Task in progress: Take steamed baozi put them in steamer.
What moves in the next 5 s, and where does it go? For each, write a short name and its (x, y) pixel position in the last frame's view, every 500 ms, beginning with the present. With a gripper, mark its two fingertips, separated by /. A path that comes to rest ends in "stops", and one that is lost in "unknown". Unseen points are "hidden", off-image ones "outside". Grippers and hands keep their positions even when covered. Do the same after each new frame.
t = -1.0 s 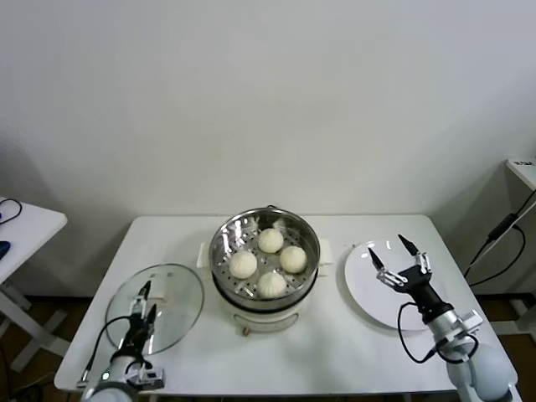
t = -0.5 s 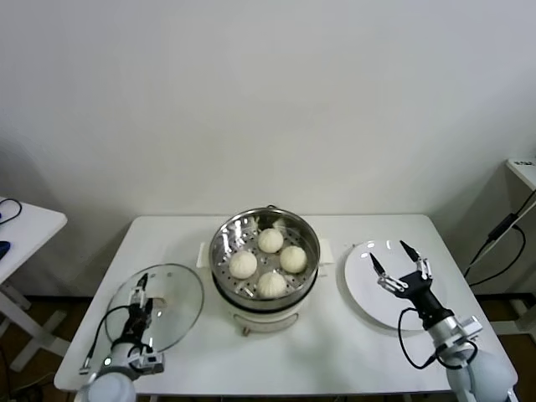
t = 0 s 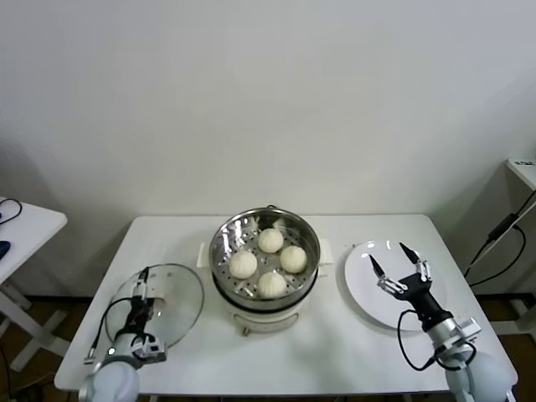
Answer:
glass lid with white handle: (155, 308) (156, 306) (154, 305) (146, 303) (134, 295) (138, 281) (175, 268) (216, 257) (244, 255) (260, 255) (265, 254)
robot's left gripper: (145, 269)/(151, 291) (147, 268)/(153, 286) (151, 273)/(153, 279) (145, 274)/(145, 276) (127, 265)/(128, 267) (122, 247)/(124, 249) (158, 234)/(160, 236) (206, 224)/(207, 226) (243, 218)/(243, 220) (259, 222)/(259, 224) (262, 221)/(262, 224)

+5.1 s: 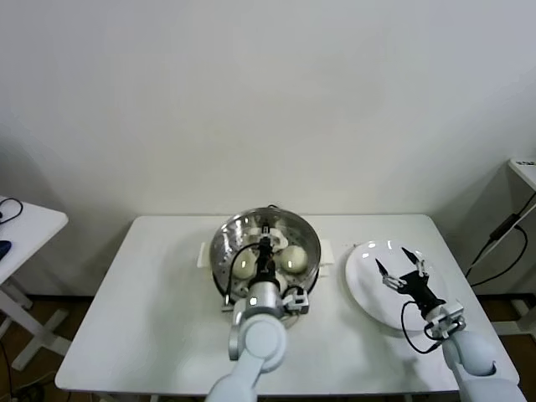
robot's left gripper: (263, 221)/(263, 224) (265, 221)/(265, 224) (267, 221)/(267, 223) (268, 213)/(269, 227) (261, 208)/(265, 233) (255, 210)/(263, 235) (247, 225)/(258, 251) (216, 229)/(232, 254) (161, 232)/(197, 248) (118, 265)/(159, 266) (101, 291)/(141, 287)
robot's right gripper: (406, 249)/(379, 259) (406, 250)/(379, 260) (405, 249)/(378, 259) (404, 248)/(377, 259) (401, 247)/(374, 258) (398, 245)/(372, 257) (396, 242)/(370, 254) (395, 240)/(369, 251) (396, 242)/(369, 252) (396, 250)/(368, 258) (396, 258)/(368, 266)

